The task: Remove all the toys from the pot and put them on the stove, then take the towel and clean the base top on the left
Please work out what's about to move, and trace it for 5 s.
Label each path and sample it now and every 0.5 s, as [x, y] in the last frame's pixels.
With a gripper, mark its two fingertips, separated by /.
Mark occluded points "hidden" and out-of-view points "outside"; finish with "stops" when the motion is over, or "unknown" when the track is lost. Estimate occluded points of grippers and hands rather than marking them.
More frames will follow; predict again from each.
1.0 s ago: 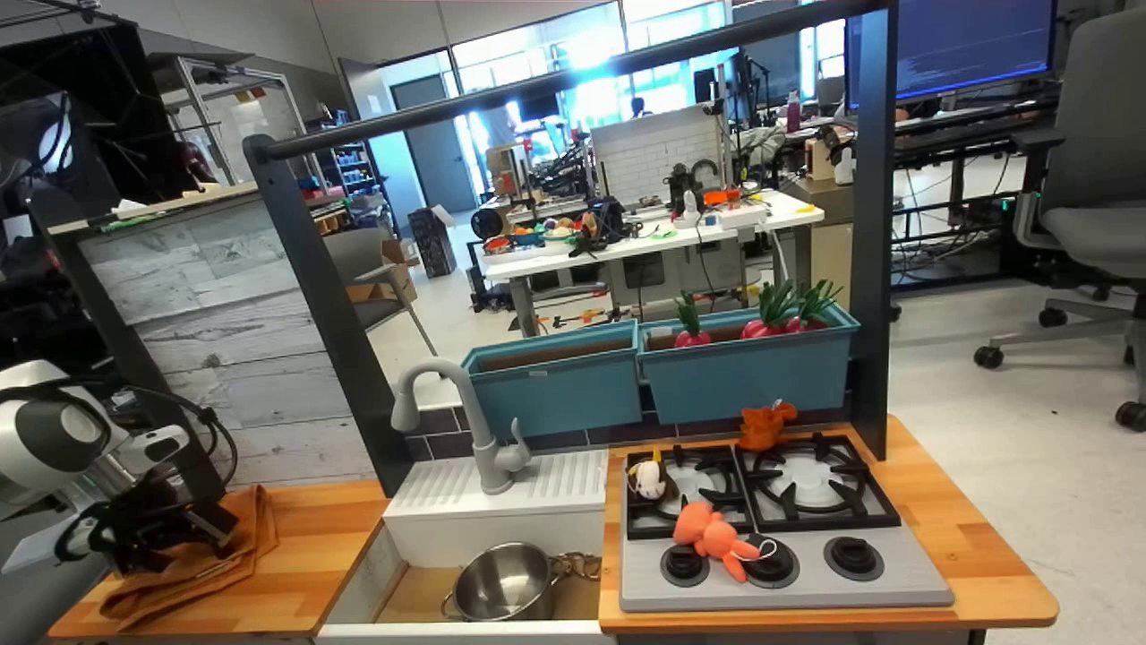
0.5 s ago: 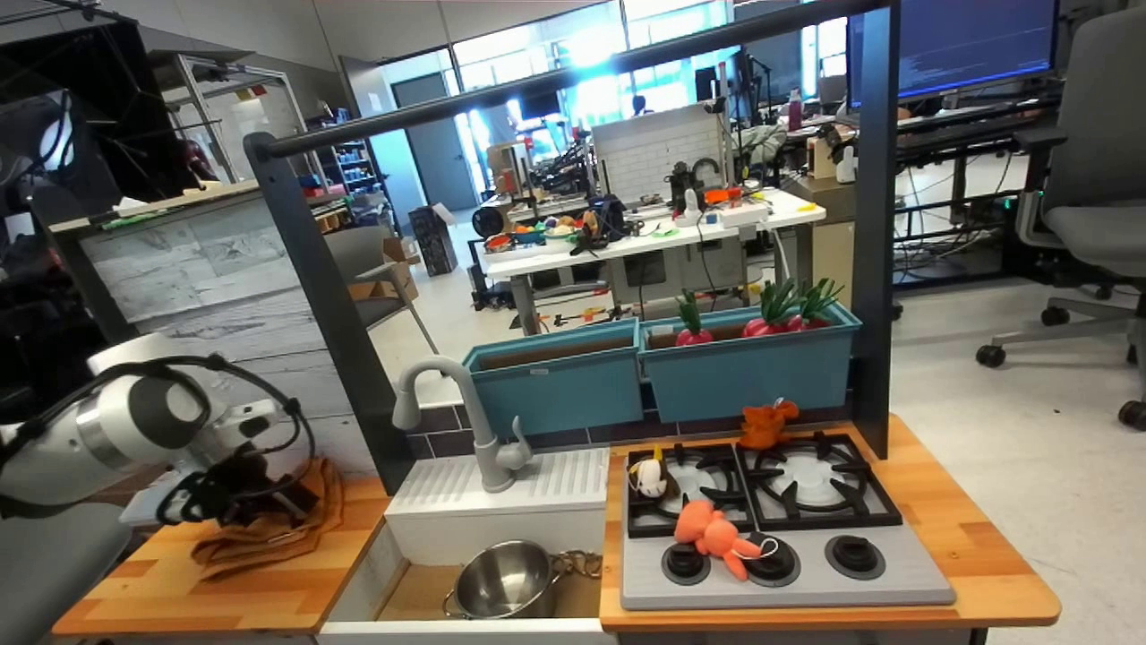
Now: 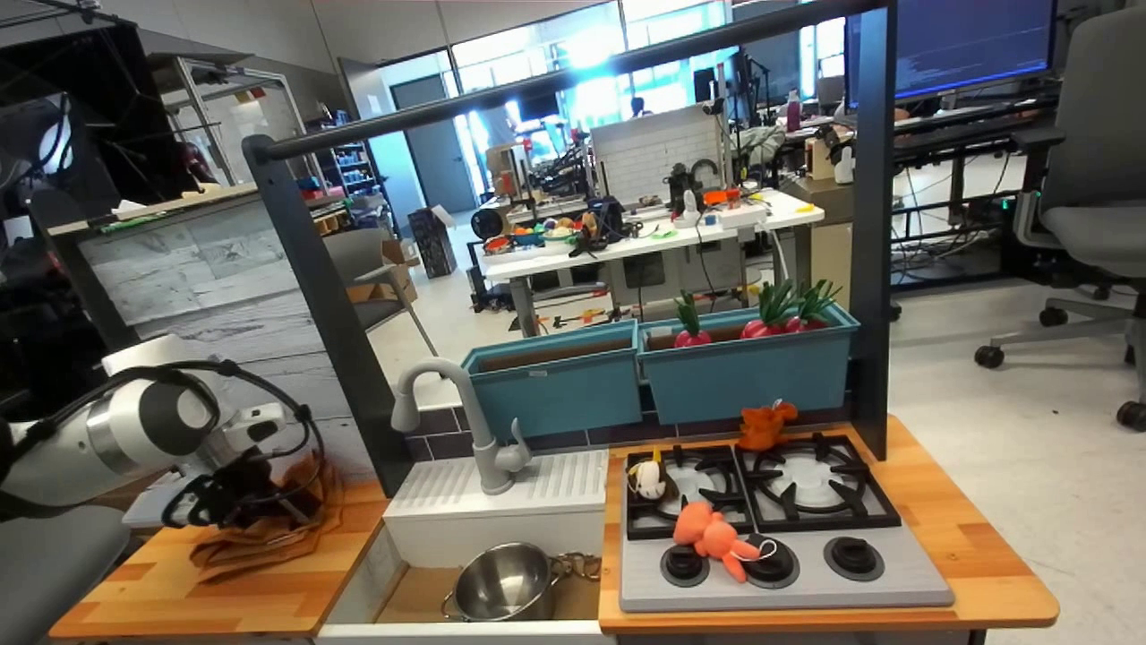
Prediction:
orange towel: [269, 525] [205, 545] [289, 516] [259, 526] [214, 541] [277, 520] [244, 532] [192, 553] [186, 566] [184, 579] [237, 582]
gripper: [312, 537]/[268, 542] [238, 562]/[189, 569] [358, 523]/[317, 525] [282, 544]/[234, 551] [242, 559]/[191, 566] [341, 528]/[297, 528] [248, 563]/[195, 568] [272, 556]/[223, 559] [338, 538]/[293, 540] [229, 604]/[171, 615] [285, 600]/[239, 611]

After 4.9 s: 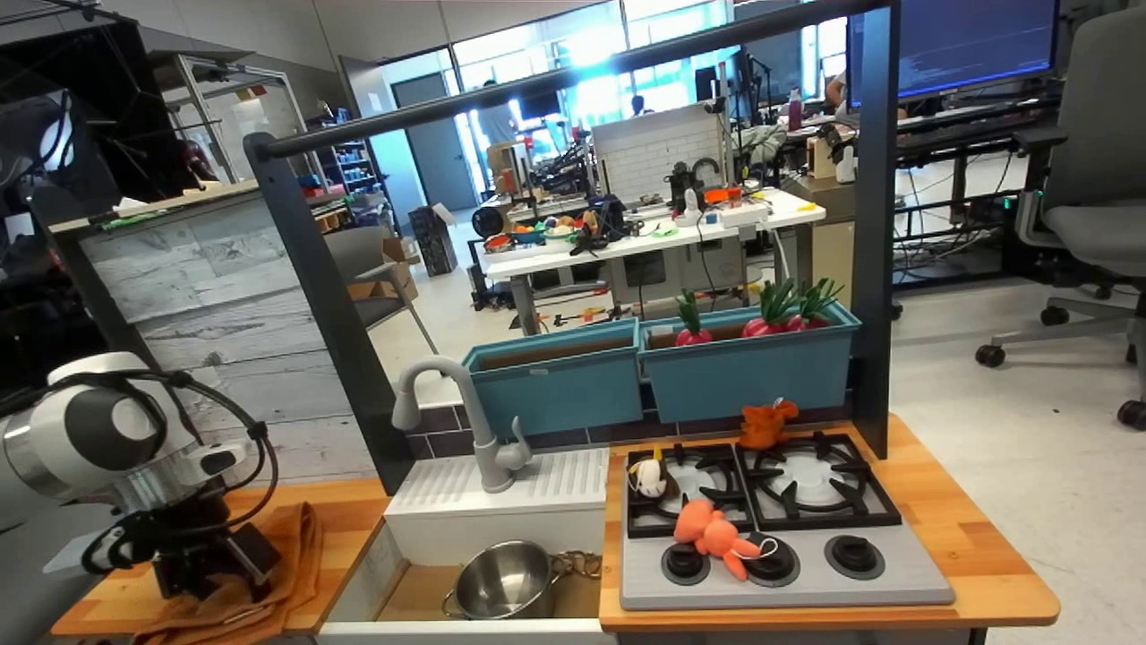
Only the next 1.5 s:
orange towel: [231, 582] [273, 579] [227, 583] [220, 584]
gripper: [269, 605]/[221, 616] [314, 593]/[271, 605] [204, 557]/[152, 583] [106, 442]/[46, 473]

